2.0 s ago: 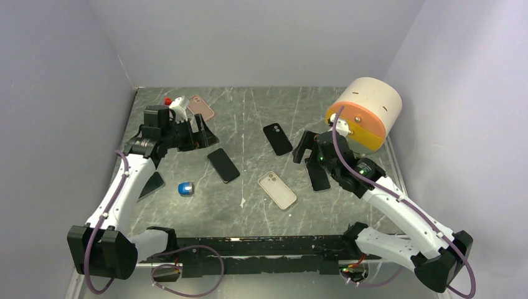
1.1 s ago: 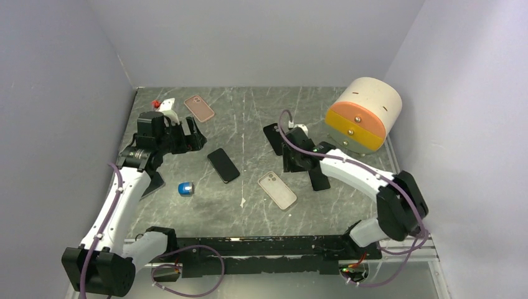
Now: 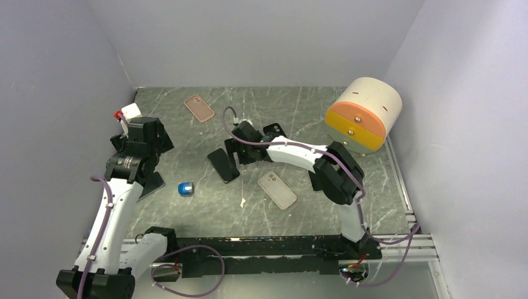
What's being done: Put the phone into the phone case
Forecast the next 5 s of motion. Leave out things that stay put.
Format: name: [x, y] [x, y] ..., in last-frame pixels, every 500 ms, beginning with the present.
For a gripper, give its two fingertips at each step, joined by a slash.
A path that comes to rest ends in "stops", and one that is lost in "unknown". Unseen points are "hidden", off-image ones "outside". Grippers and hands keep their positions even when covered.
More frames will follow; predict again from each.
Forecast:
black phone: [224, 165] [224, 165] [224, 165] [224, 165] [229, 166] [237, 167] [245, 168] [250, 171] [262, 172] [282, 174] [301, 176]
robot's left gripper: [136, 153]/[161, 140] [135, 153]/[160, 140] [135, 153]/[160, 140] [135, 153]/[160, 140] [135, 153]/[160, 140] [140, 151]/[165, 138] [142, 150]/[167, 138] [144, 149]/[169, 137] [157, 148]/[180, 139] [200, 151]/[215, 144] [244, 171]/[256, 169]
robot's right gripper: [232, 164]/[251, 159] [220, 166]/[240, 159] [214, 168]/[234, 160] [216, 168]/[234, 159] [220, 167]/[236, 160] [238, 171]/[254, 165] [239, 172]/[256, 165] [243, 175]/[259, 168] [249, 172]/[266, 165] [282, 173]/[301, 169] [293, 176]/[312, 174]

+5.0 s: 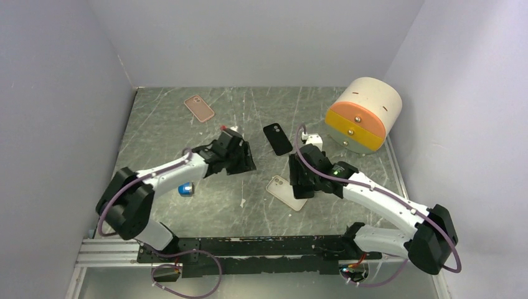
black phone: [301, 176] [304, 178] [305, 179] [303, 181] [282, 190] [269, 193] [258, 188] [258, 190] [261, 193] [265, 194] [268, 196]
beige phone case: [286, 192] [285, 192] [283, 193] [277, 195] [260, 194] [257, 196] [258, 196] [260, 196] [262, 196] [266, 196] [269, 197]
robot's left gripper: [243, 170]/[255, 167] [262, 180]/[270, 180] [265, 185]/[271, 185] [259, 185]/[259, 185] [241, 181]/[241, 181] [230, 176]/[236, 176] [227, 173]/[234, 171] [228, 174]/[235, 171] [228, 174]/[236, 171] [236, 178]/[242, 176] [245, 180]/[250, 178]
robot's right gripper: [292, 176]/[311, 174] [296, 177]/[315, 175] [296, 177]/[315, 176] [295, 180]/[313, 178] [273, 190]/[290, 184] [261, 195]/[275, 185] [250, 190]/[264, 179] [249, 193]/[262, 182] [253, 195]/[267, 185] [256, 195]/[272, 187] [254, 193]/[274, 184]

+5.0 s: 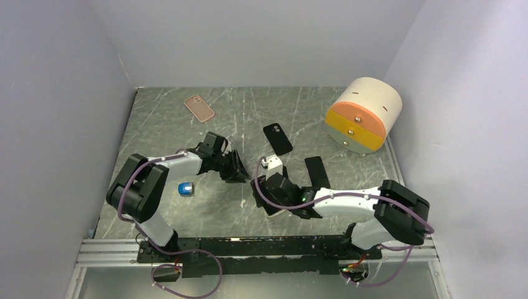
robot's left gripper: [245, 181]/[250, 178] [254, 184]/[256, 183] [251, 183]/[256, 182] [255, 187]/[258, 186] [254, 191]/[259, 189] [258, 193]/[260, 192] [259, 194]/[260, 194] [258, 196]/[260, 195] [257, 198]/[259, 197] stops
robot's right gripper: [254, 193]/[273, 184] [270, 188]/[282, 184] [273, 192]/[281, 190] [273, 194]/[280, 193] [271, 193]/[280, 192] [267, 192]/[279, 192] [269, 190]/[278, 191] [269, 190]/[277, 191] [266, 188]/[275, 189] stops

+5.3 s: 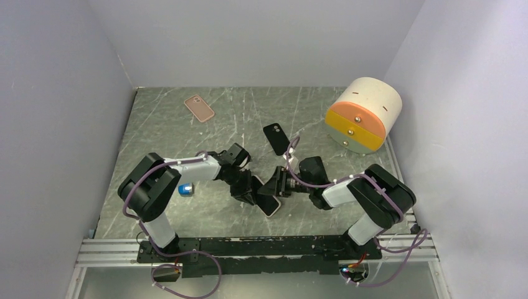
black phone: [263, 196] [262, 195] [261, 191] [260, 173] [260, 166] [260, 164] [259, 169] stops
beige phone case: [263, 196] [262, 195] [261, 191] [260, 173] [260, 166] [260, 165] [259, 170] stops
robot's left gripper: [253, 203]/[255, 202] [250, 204]/[252, 203] [235, 174]/[245, 166] [240, 157]/[249, 146] [245, 154]/[249, 146] [248, 151]/[249, 149] [245, 156]/[249, 148] [247, 149]/[249, 145] [246, 154]/[249, 147] stops
robot's right gripper: [257, 192]/[263, 193] [263, 194]/[264, 194] [262, 188]/[263, 189] [263, 169]/[264, 169] [263, 160]/[262, 161] [263, 162]/[262, 162] [263, 167]/[263, 167] stops

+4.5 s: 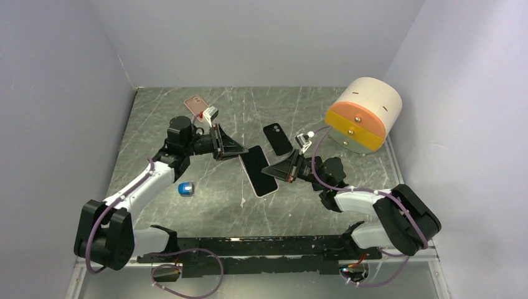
black phone: [258, 171] [257, 171] [261, 162] [262, 157] [263, 162] [263, 167] [264, 176] [263, 177] [265, 171] [264, 169] [263, 166]
beige phone case: [258, 172] [257, 171] [261, 162] [262, 157] [263, 162] [263, 167] [264, 176] [263, 177] [265, 171] [264, 169] [263, 166]
robot's left gripper: [247, 152]/[248, 151] [246, 152]/[247, 150] [246, 157]/[249, 150] [253, 159]/[256, 152] [258, 156]/[258, 156] [258, 163]/[258, 163] [259, 171]/[259, 172] [258, 173]/[259, 173] [260, 168]/[260, 168] [259, 166]/[259, 166] [257, 163]/[257, 163]
robot's right gripper: [262, 169]/[262, 170] [261, 170]/[261, 170] [265, 161]/[266, 161] [266, 156]/[266, 156] [267, 158]/[267, 158] [264, 160]/[267, 160] [269, 152]/[270, 152] [270, 154]/[271, 154] [269, 155]/[272, 155] [269, 160]/[270, 160] [267, 162]/[269, 162]

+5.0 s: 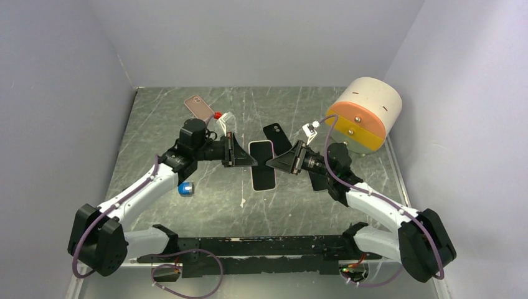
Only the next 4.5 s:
black phone: [262, 165] [262, 161] [262, 163] [262, 163] [259, 171] [242, 172] stops
beige phone case: [262, 165] [262, 161] [262, 163] [262, 163] [259, 171] [242, 173] stops
robot's left gripper: [257, 163]/[257, 163] [256, 159]/[256, 159] [252, 161]/[255, 160] [245, 160]/[253, 159] [208, 145]/[230, 148] [184, 149]/[209, 153] stops
robot's right gripper: [267, 162]/[269, 162] [267, 164]/[267, 164] [267, 165]/[268, 165] [268, 165]/[268, 165] [265, 173]/[266, 173] [245, 173]/[246, 173] [241, 173]/[242, 173] [242, 172]/[247, 174] [256, 159]/[269, 162] [285, 154]/[307, 159]

